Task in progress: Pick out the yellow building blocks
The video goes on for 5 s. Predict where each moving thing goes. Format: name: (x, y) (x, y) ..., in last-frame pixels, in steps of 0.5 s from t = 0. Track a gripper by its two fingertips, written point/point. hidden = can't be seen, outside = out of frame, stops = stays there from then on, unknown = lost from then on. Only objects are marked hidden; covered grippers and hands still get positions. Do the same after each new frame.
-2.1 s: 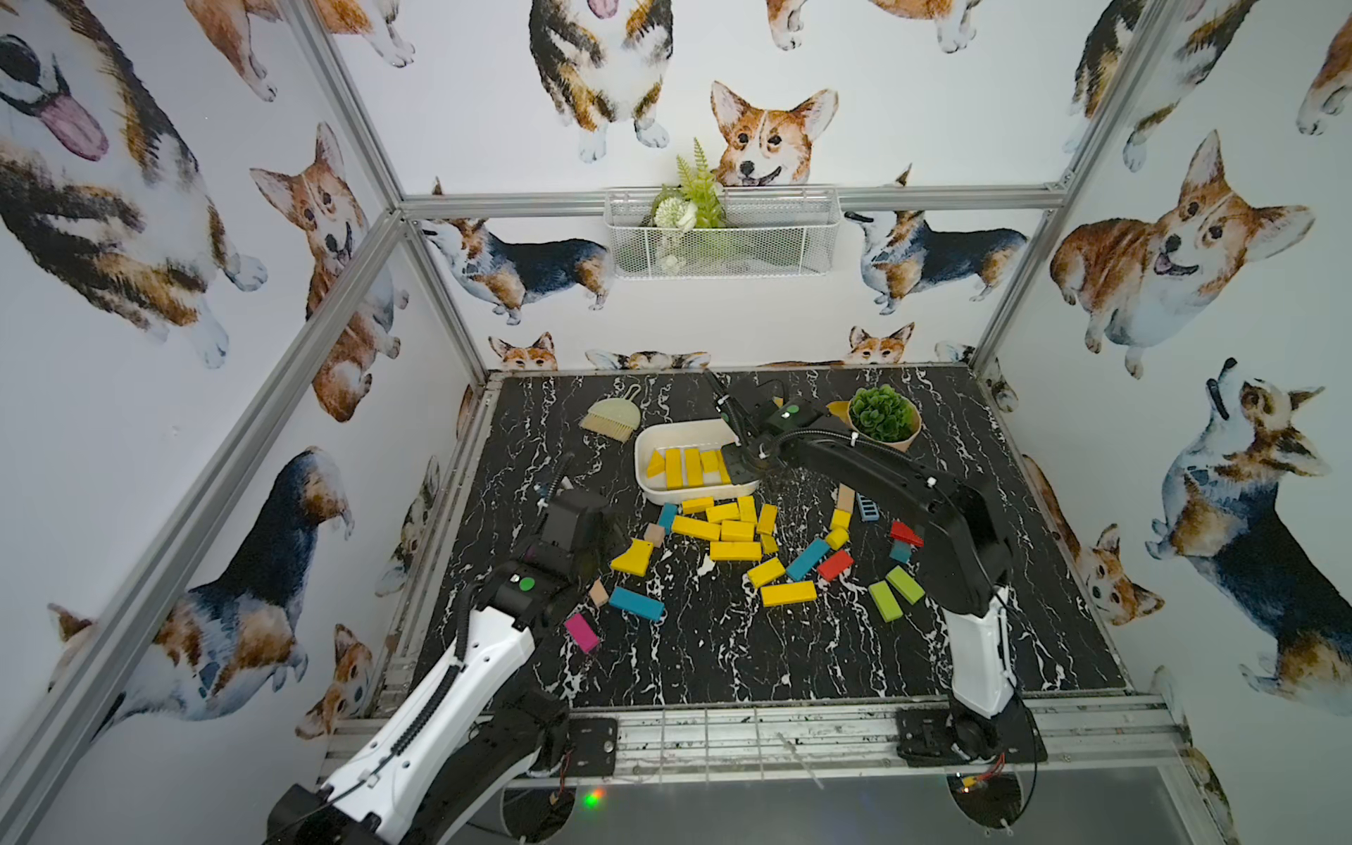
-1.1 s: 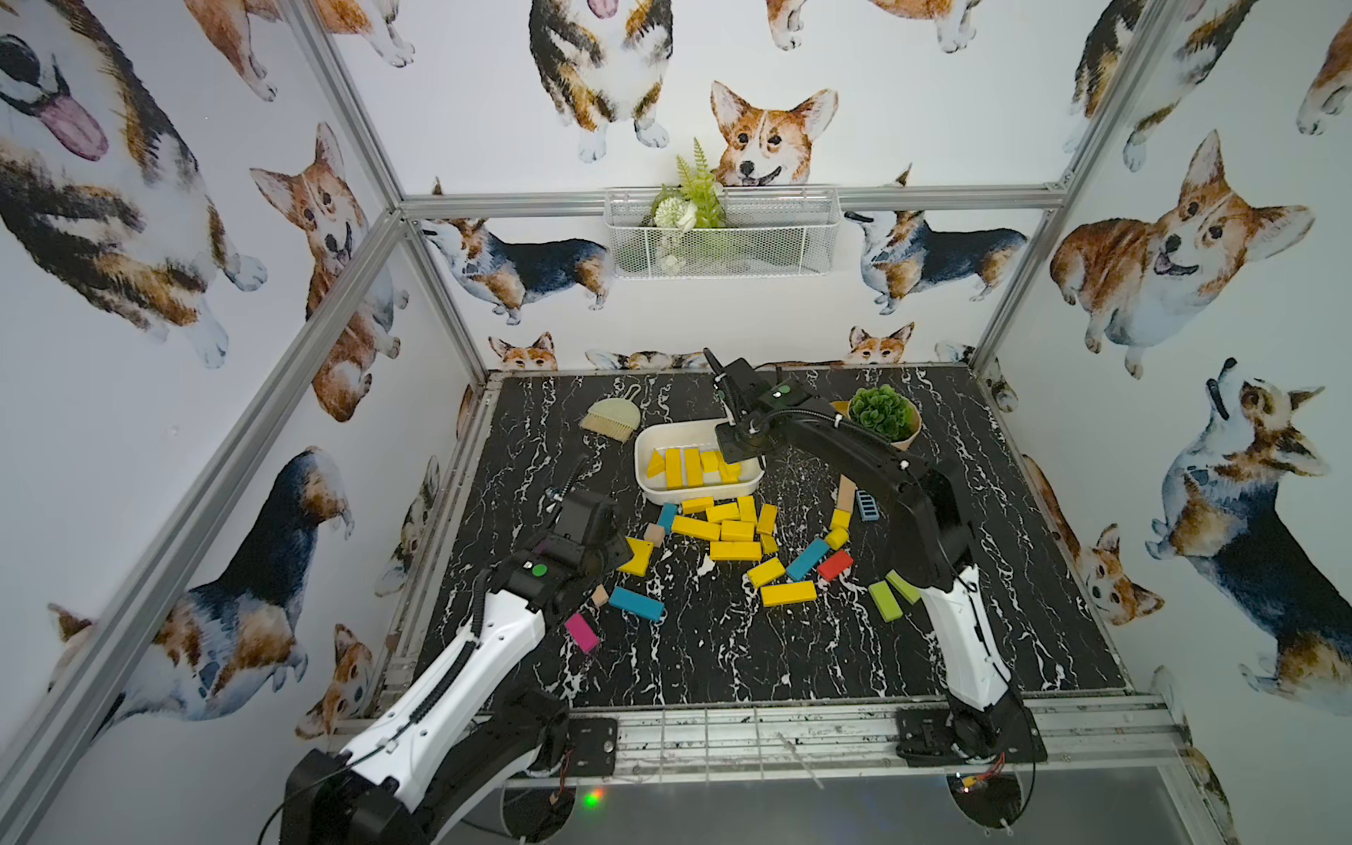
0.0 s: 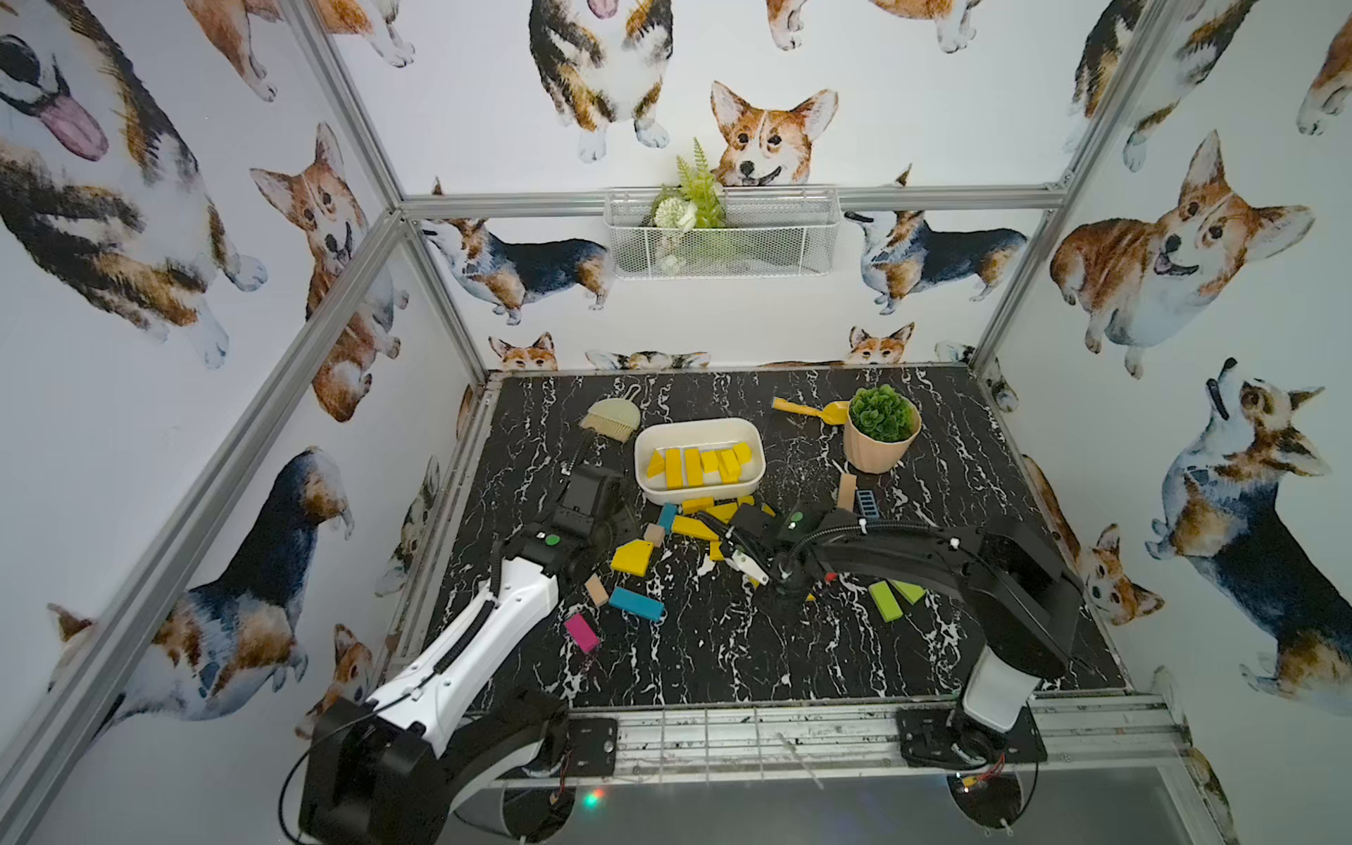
long yellow block: (788, 594) (788, 592) (791, 594) (792, 592) (768, 549) (746, 469) stops
left gripper: (611, 545)/(638, 530) (608, 548)/(635, 533) (606, 549)/(634, 534) (606, 551)/(634, 537) (606, 562)/(633, 548) (604, 574)/(631, 559) (603, 578)/(630, 563) (612, 575)/(639, 559) (623, 574)/(653, 562) stops
right gripper: (780, 602)/(805, 583) (780, 602)/(801, 584) (782, 603)/(801, 588) (782, 598)/(801, 586) (759, 555)/(778, 543) (735, 469)/(756, 461) (733, 452)/(757, 448) (743, 458)/(770, 453) (796, 497)/(826, 491) (825, 523)/(854, 516) (823, 523)/(852, 517)

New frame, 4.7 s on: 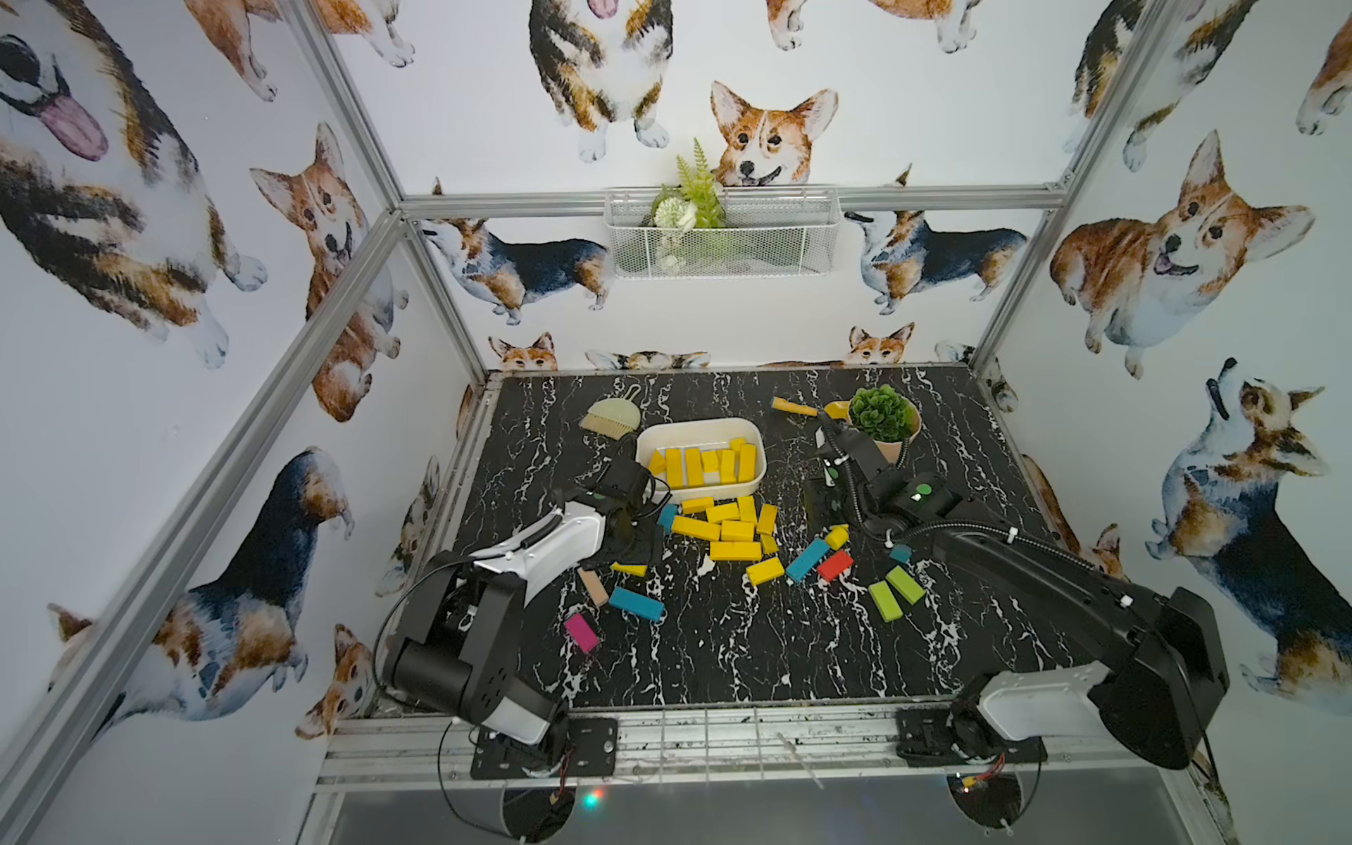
left gripper: (621, 562)/(655, 560) (623, 566)/(655, 562) (631, 568)/(653, 564) (636, 555)/(657, 551) (658, 496)/(679, 494) (677, 466)/(698, 466) (677, 471)/(709, 469) (661, 458)/(695, 450) (640, 503)/(670, 488) (632, 522)/(660, 506) (626, 531)/(653, 516)
right gripper: (824, 522)/(853, 515) (822, 524)/(851, 517) (824, 524)/(853, 518) (828, 527)/(858, 521) (838, 534)/(867, 528) (844, 541)/(874, 535) (843, 540)/(873, 533) (797, 571)/(825, 556) (766, 584)/(791, 565) (755, 585)/(777, 568) (748, 580)/(767, 566)

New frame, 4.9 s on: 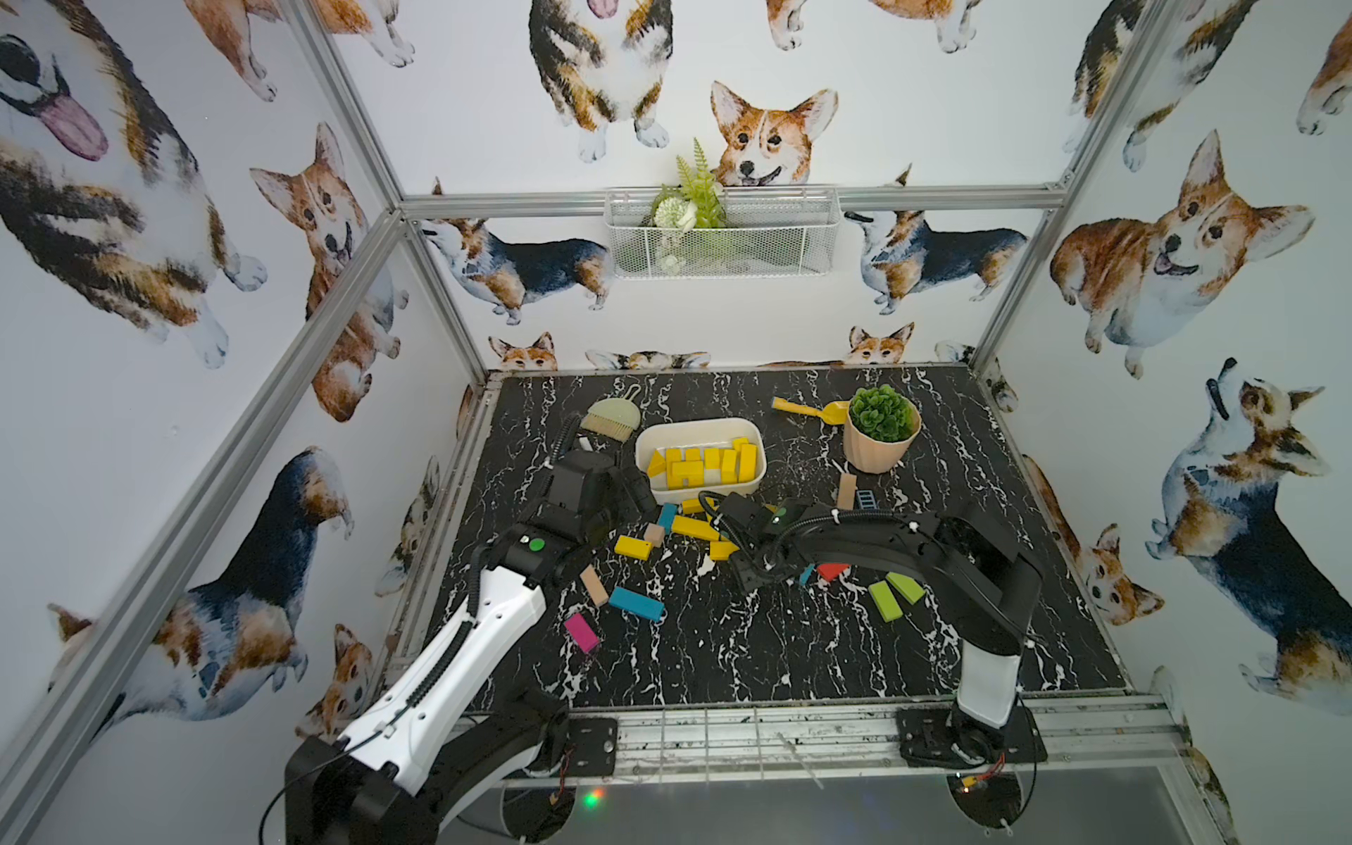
yellow rectangular block: hidden (750, 549) (723, 511) (697, 477) stops
left gripper: (627, 528)/(655, 513) (619, 542)/(647, 526) (612, 559)/(640, 544) (608, 570)/(636, 555) (614, 560)/(642, 543) (622, 548)/(651, 529) (620, 552)/(649, 534) (621, 560)/(645, 545) (623, 550)/(642, 540) (640, 502)/(660, 493) (668, 467)/(690, 464)
right gripper: (750, 585)/(769, 570) (742, 560)/(761, 548) (713, 512)/(733, 503) (684, 479)/(709, 470) (699, 488)/(729, 476) (760, 520)/(790, 509) (805, 556)/(834, 548) stops

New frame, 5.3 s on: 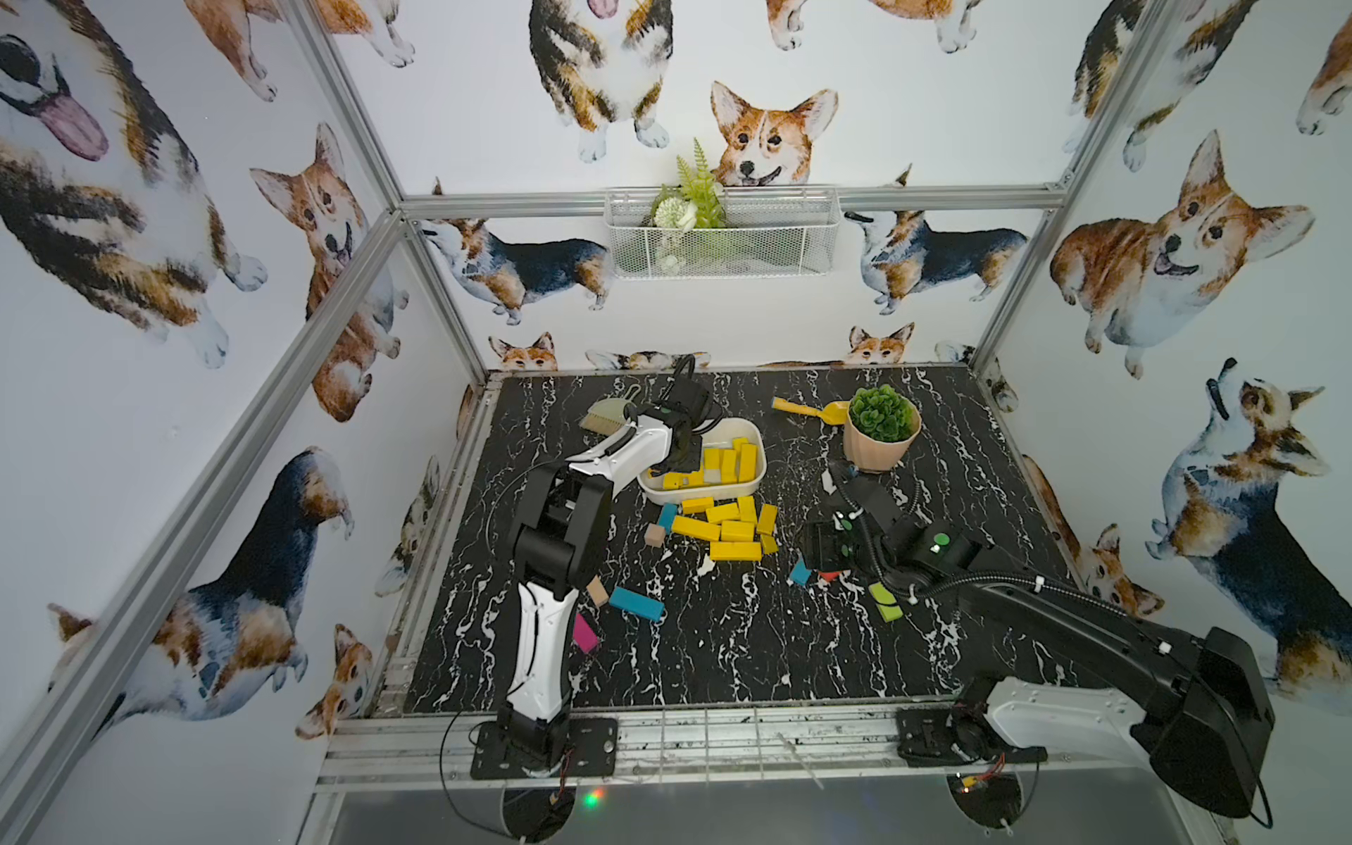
yellow rectangular block: (737, 530) (737, 530) (739, 532) (743, 538) (745, 536) (744, 525) (740, 510) (723, 484) (714, 469) stops
left gripper: (672, 471)/(695, 469) (653, 483)/(681, 477) (634, 506)/(663, 496) (614, 545)/(641, 532) (600, 571)/(626, 556) stops
right gripper: (807, 566)/(837, 558) (777, 565)/(805, 552) (754, 560)/(780, 546) (742, 551)/(764, 537) (734, 541)/(753, 528) (732, 530)/(751, 518) (728, 516)/(747, 504) (712, 487)/(733, 476) (707, 470)/(732, 458) (733, 543)/(758, 526) (727, 577)/(752, 556)

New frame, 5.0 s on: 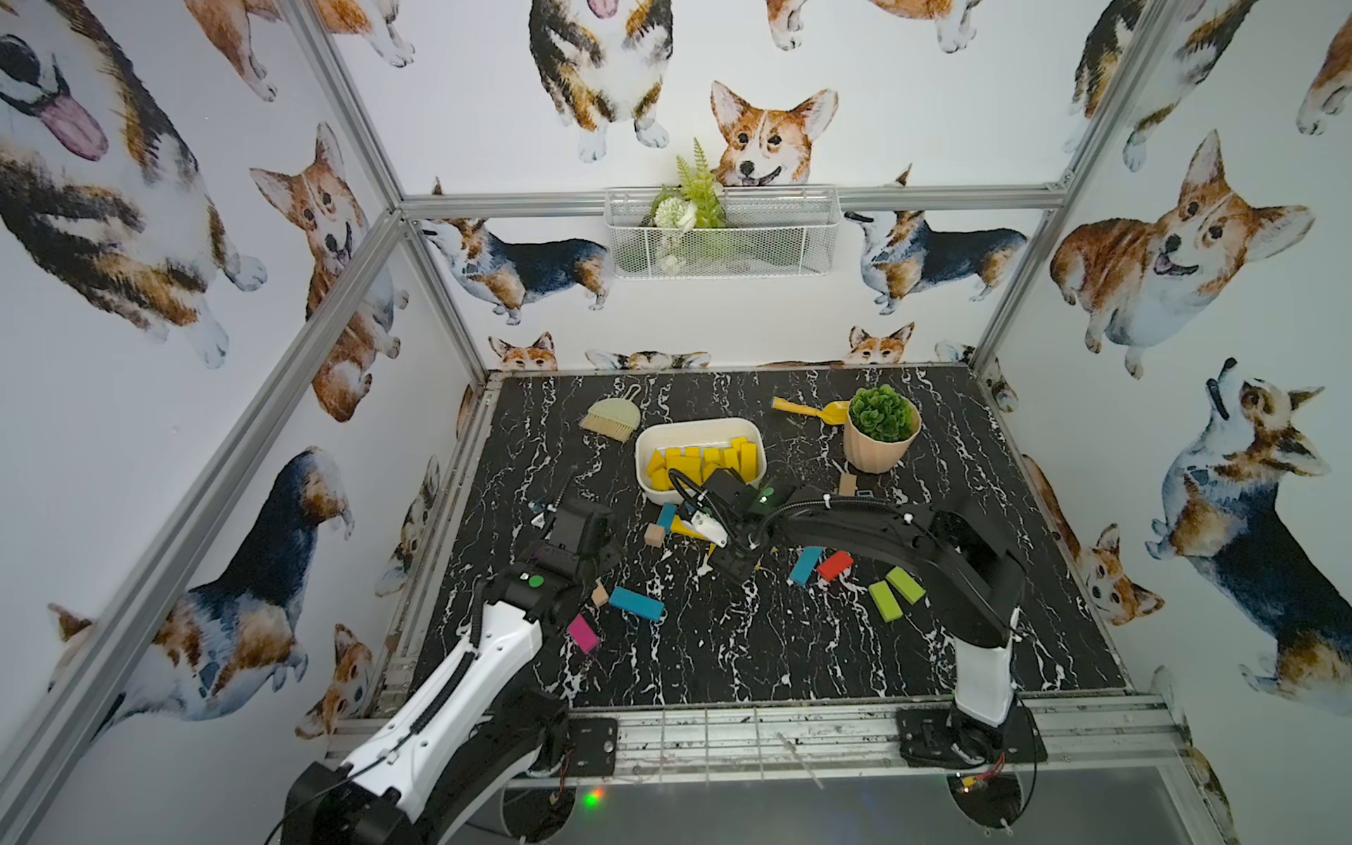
long yellow block: hidden (739, 558) (749, 545) (756, 534) hidden (729, 463) stops
left gripper: (594, 579)/(619, 564) (594, 575)/(619, 560) (600, 564)/(625, 549) (603, 557)/(628, 542) (598, 561)/(623, 546) (596, 548)/(621, 533) (606, 531)/(632, 514) (662, 550)/(692, 530) (684, 561)/(715, 535) stops
right gripper: (727, 577)/(752, 556) (731, 572)/(750, 556) (740, 558)/(759, 543) (743, 534)/(763, 520) (723, 474)/(745, 464) (716, 470)/(738, 461) (724, 478)/(754, 470) (780, 512)/(809, 504) (815, 536)/(845, 528) (825, 544)/(854, 535) (830, 546)/(859, 538)

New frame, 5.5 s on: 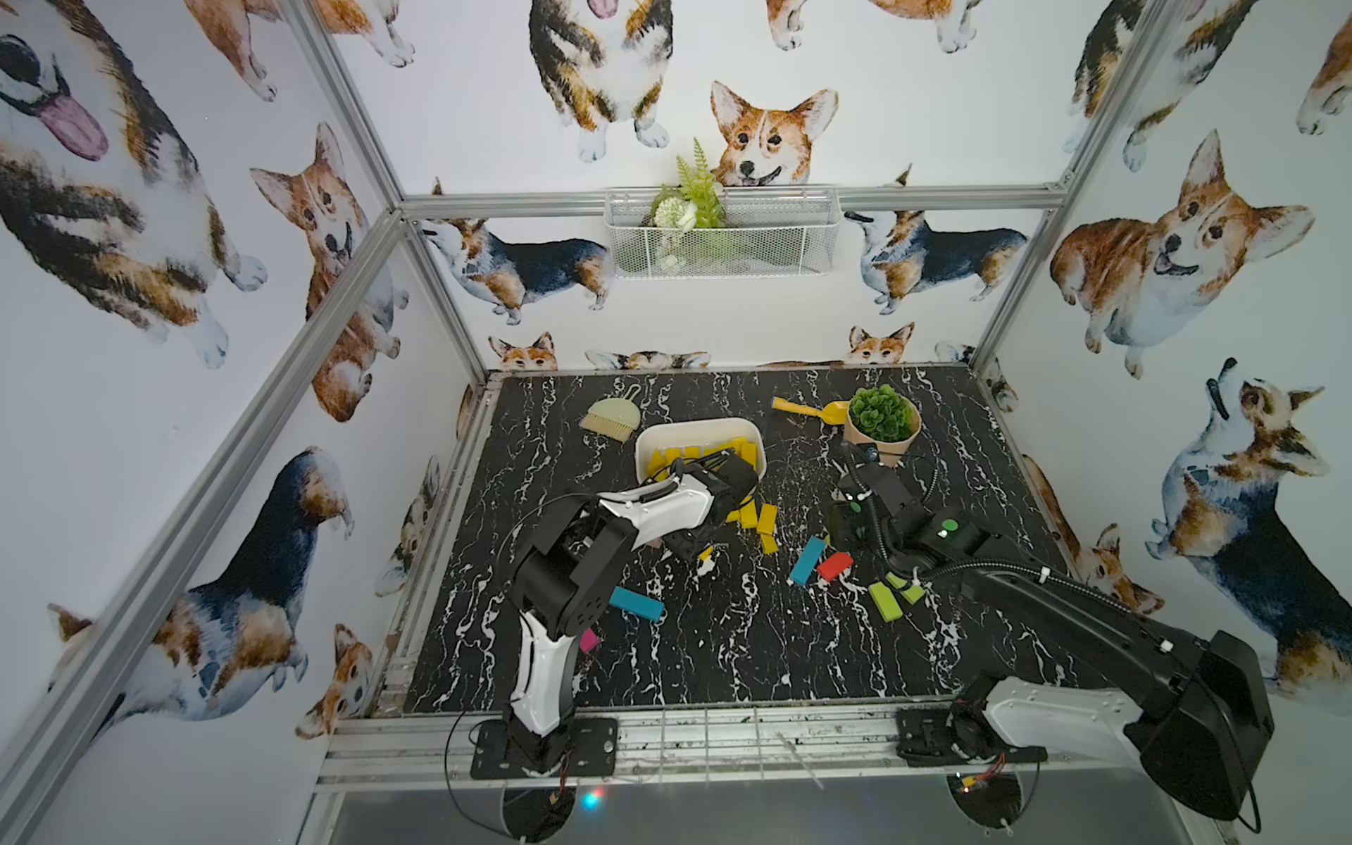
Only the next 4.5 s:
long yellow block: (695, 543) (684, 536) (669, 468) stops
left gripper: (687, 553)/(706, 539) (676, 543)/(695, 530) (660, 472)/(683, 466) (657, 456)/(684, 451) (654, 451)/(687, 446) (645, 456)/(681, 449) (630, 487)/(664, 476) (615, 518)/(647, 504) (603, 543)/(634, 526) (597, 556)/(627, 539)
right gripper: (834, 549)/(864, 541) (833, 547)/(862, 539) (826, 539)/(856, 531) (825, 534)/(854, 526) (827, 530)/(855, 523) (827, 526)/(852, 520) (823, 516)/(845, 509) (818, 505)/(839, 499) (799, 494)/(818, 488) (751, 480)/(770, 474)

